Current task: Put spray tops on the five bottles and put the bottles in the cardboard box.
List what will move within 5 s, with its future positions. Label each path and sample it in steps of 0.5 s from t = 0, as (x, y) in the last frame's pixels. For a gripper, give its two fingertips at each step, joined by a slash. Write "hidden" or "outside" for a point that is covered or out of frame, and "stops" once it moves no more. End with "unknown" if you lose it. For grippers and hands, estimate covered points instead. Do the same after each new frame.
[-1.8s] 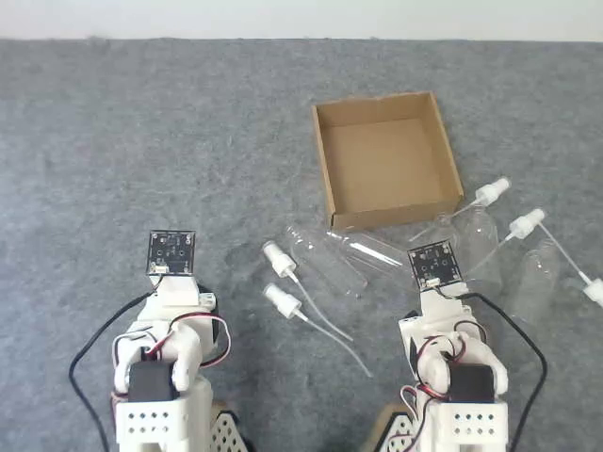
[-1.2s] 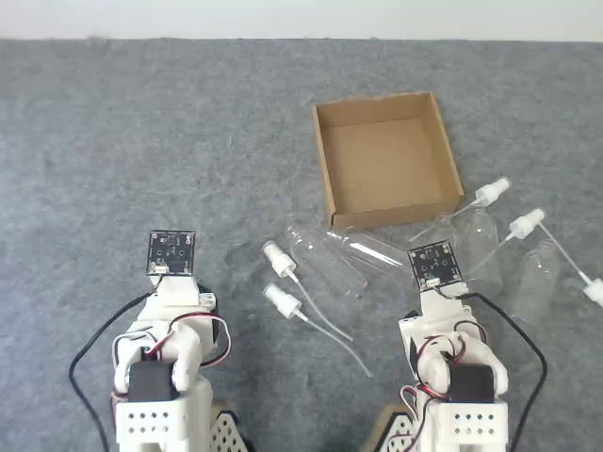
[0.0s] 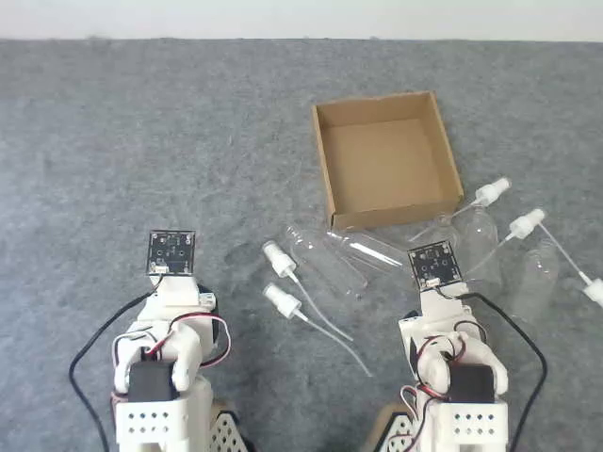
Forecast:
white spray top with curved tube: (512, 235) (512, 235) (512, 235) (512, 235) (512, 235) (512, 235) (513, 237) (517, 245) stops
clear plastic bottle: (443, 256) (443, 256) (443, 256) (443, 256) (443, 256) (443, 256) (445, 254) (455, 246) stops
right gripper: (425, 303)/(434, 301) (425, 303)/(434, 301) (425, 303)/(434, 301) (425, 303)/(434, 301) (425, 303)/(434, 301) (425, 303)/(434, 301) (426, 300)/(435, 298) (441, 280)/(450, 279) (502, 263)/(522, 268) (553, 258)/(581, 269) (572, 281)/(596, 295)

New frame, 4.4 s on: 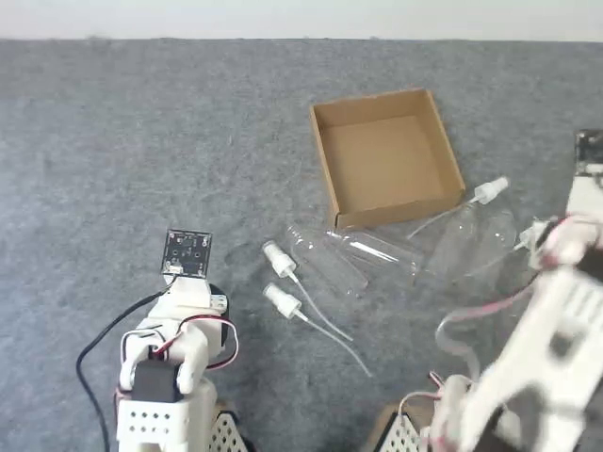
white spray top with straight tube: (580, 273) (580, 273) (581, 269) hidden (388, 137) (311, 174) hidden hidden (257, 239) stops
right gripper: (548, 252)/(577, 262) (567, 275)/(592, 288) (581, 289)/(600, 300) outside (394, 168)/(411, 164) (316, 204)/(332, 198) (263, 241)/(278, 233) (259, 261)/(275, 251) (256, 266)/(280, 250) (307, 197)/(332, 186) (451, 174)/(477, 176)

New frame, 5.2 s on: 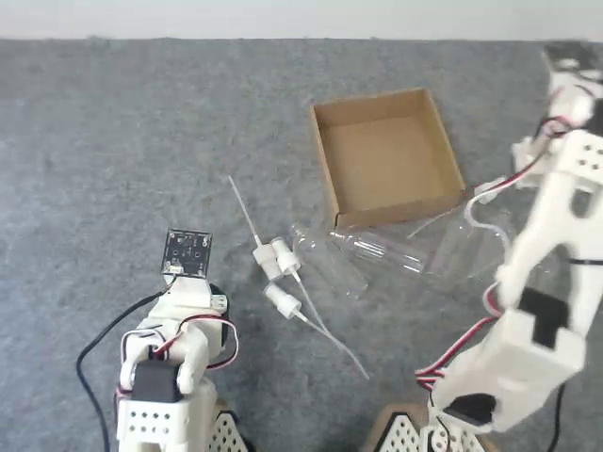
white spray top with curved tube: (517, 247) (518, 247) (522, 242) (538, 217) (553, 191) (452, 162) (314, 238) (287, 278) (286, 281) (282, 284) (282, 284)
right gripper: (522, 186)/(548, 194) (531, 220)/(552, 235) (534, 222)/(549, 235) (550, 194)/(564, 207) (567, 167)/(580, 179) (455, 134)/(472, 138) (301, 209)/(316, 204) (269, 251)/(285, 243) (266, 255)/(285, 245) (294, 237)/(318, 228) (434, 191)/(460, 191)

